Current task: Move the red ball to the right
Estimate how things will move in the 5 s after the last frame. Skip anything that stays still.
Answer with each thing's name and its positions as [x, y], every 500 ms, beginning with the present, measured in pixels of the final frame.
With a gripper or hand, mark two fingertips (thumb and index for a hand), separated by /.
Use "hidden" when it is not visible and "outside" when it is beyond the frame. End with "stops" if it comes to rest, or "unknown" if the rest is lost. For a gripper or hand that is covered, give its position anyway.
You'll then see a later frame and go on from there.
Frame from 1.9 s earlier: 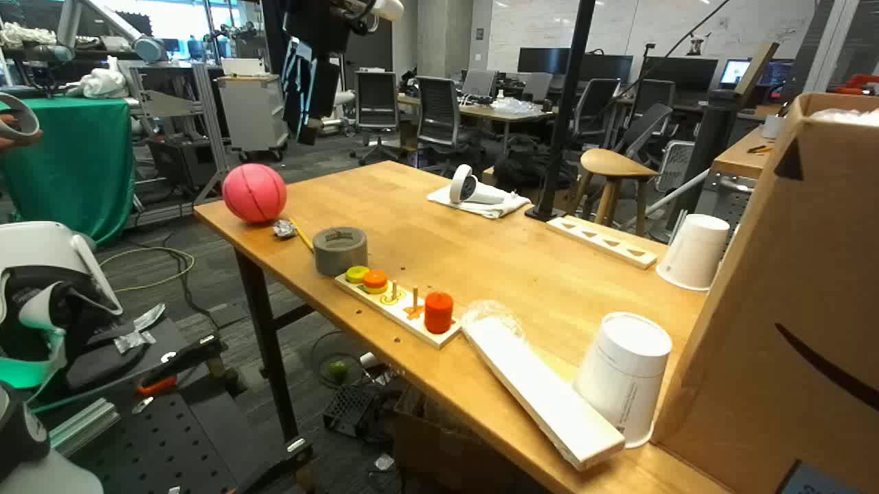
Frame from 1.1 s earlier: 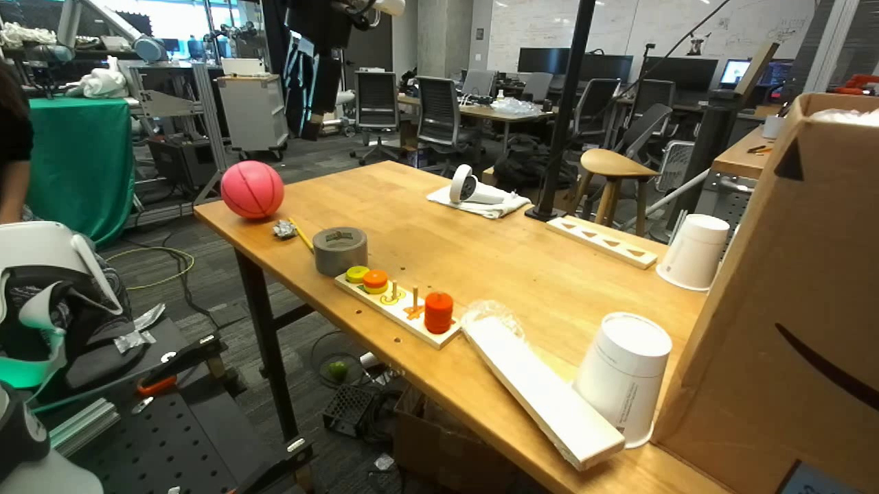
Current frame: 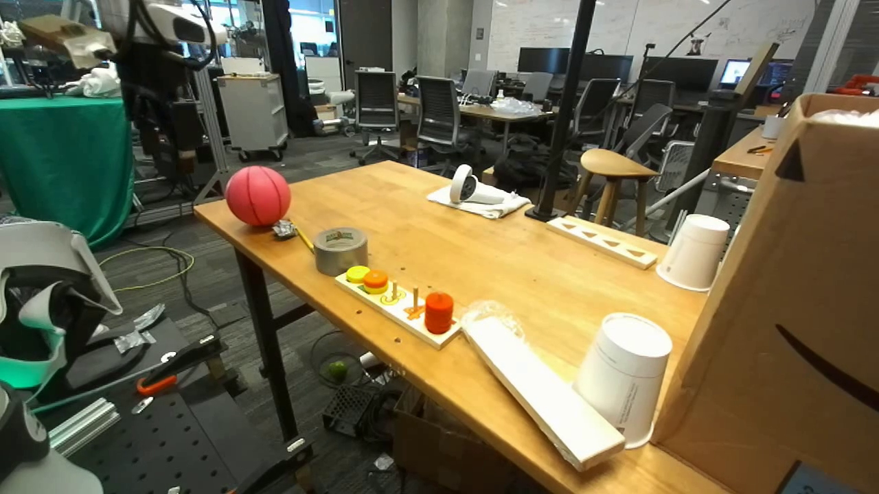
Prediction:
red ball: [258, 196] [255, 196] [251, 195] [250, 195] [254, 195] [298, 192] [343, 190] [344, 184] [318, 187] [314, 193] [332, 198]
yellow pencil: [304, 237] [304, 237] [304, 237] [304, 237] [304, 237] [320, 239] [336, 241] stops
human hand on the right: outside outside outside [21, 200]/[34, 202] [8, 213]/[21, 218] outside outside outside outside [11, 189]/[23, 189] [49, 201]/[66, 201]
gripper: [190, 172]/[158, 155] [173, 166]/[128, 153] [180, 161]/[130, 155] [199, 162]/[150, 157] [191, 190]/[143, 177] [256, 185]/[213, 173] [321, 114]/[276, 119] [246, 133]/[201, 142] [205, 161]/[158, 164] [207, 170]/[161, 167] [221, 160]/[179, 149]

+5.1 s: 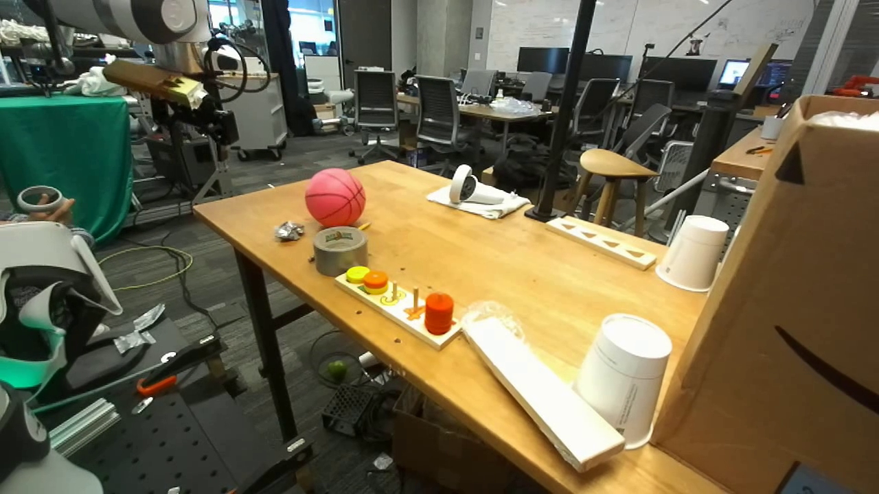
red ball: [335, 199] [340, 194] [339, 186] [338, 184] [376, 194] [396, 210] [402, 223] [395, 219] [403, 221] [411, 223] [419, 235]
human hand on the right: [55, 203]/[73, 203] [81, 217]/[99, 217] [89, 233]/[107, 236] outside outside [5, 151]/[10, 169] [8, 189]/[26, 188] outside outside outside outside
human hand on the left: outside [7, 210]/[19, 207] [10, 209]/[23, 205] [10, 212]/[24, 207] [19, 213]/[36, 207] [15, 210]/[32, 204] [17, 211]/[35, 204] [19, 213]/[37, 204] outside outside outside
gripper: [222, 159]/[181, 147] [236, 158]/[199, 143] [272, 162]/[240, 146] [308, 179]/[280, 163] [371, 146]/[338, 140] [317, 95]/[282, 106] [275, 118]/[239, 130] [309, 157]/[274, 166] [345, 191]/[308, 189] [424, 187]/[382, 181] [450, 154]/[403, 159]

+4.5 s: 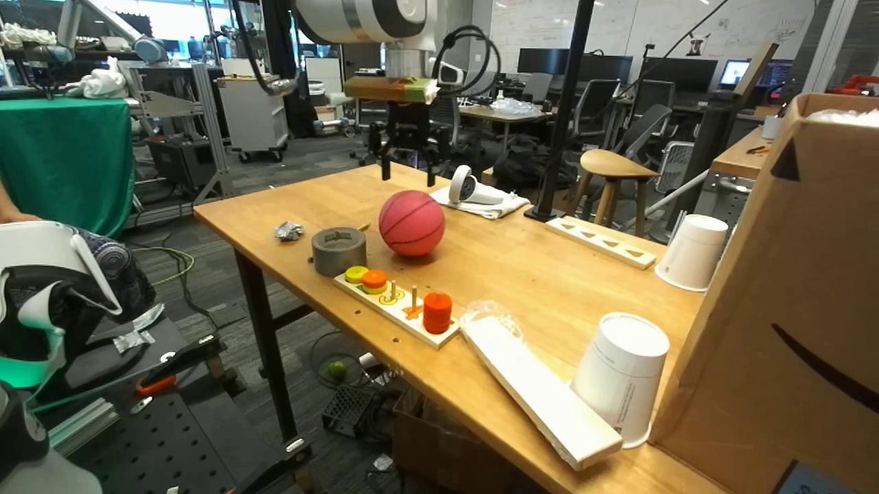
red ball: [412, 224] [419, 235] [427, 247] [431, 257] [430, 259] [445, 263] [480, 269] [529, 277] [569, 308] [581, 312] [577, 312]
human hand on the right: outside outside outside outside outside outside [80, 240]/[95, 246] [91, 247]/[105, 250] [94, 252]/[108, 254] [99, 255]/[115, 255] [100, 255]/[116, 255]
gripper: [432, 185]/[390, 180] [444, 155]/[397, 160] [332, 194]/[289, 189] [296, 209]/[251, 197] [314, 216]/[266, 203] [361, 261]/[311, 245] [453, 223]/[398, 217] [501, 113]/[442, 122] [452, 158]/[402, 152] [445, 206]/[397, 194] [465, 245]/[418, 228]

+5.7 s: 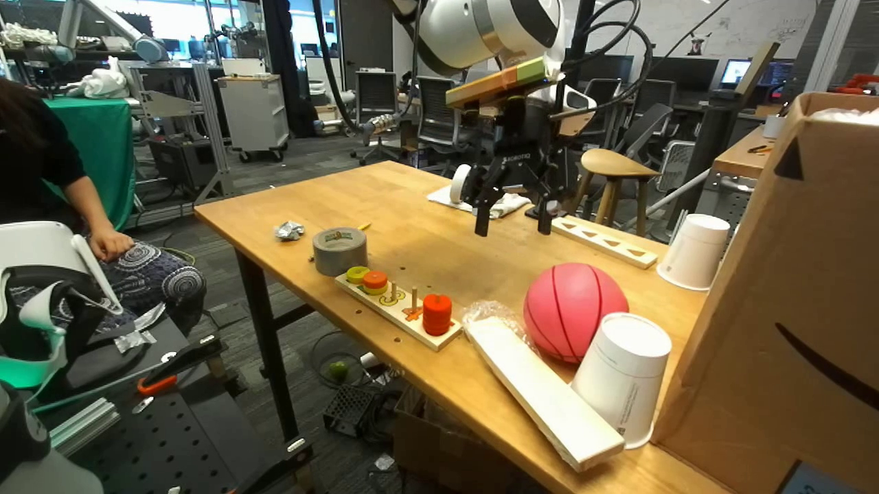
red ball: [575, 313] [575, 313] [575, 313] [578, 313] [588, 316] [626, 312] [618, 314] [603, 312] stops
gripper: [544, 234]/[484, 236] [540, 241]/[480, 247] [517, 274]/[460, 274] [504, 304]/[451, 293] [533, 313]/[476, 303] [595, 245]/[538, 258] [591, 225]/[542, 244] [568, 201]/[516, 222] [544, 199]/[486, 218] [530, 213]/[472, 227] [525, 219]/[471, 225]

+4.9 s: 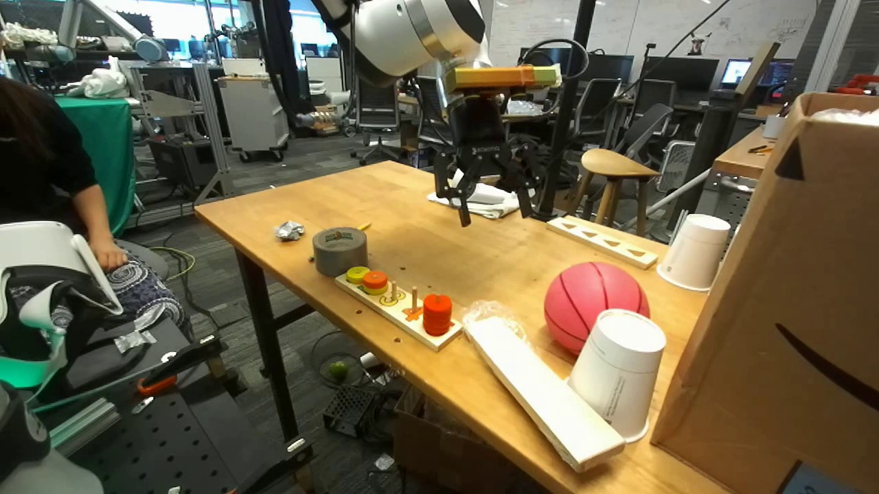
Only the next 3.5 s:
red ball: [596, 312] [596, 312] [596, 312] [599, 312] [639, 324] [656, 327] stops
gripper: [528, 216]/[471, 225] [518, 238]/[470, 235] [510, 262]/[472, 251] [533, 289]/[498, 278] [600, 319]/[563, 309] [608, 318]/[561, 312] [604, 311]/[554, 305] [604, 311]/[554, 305]

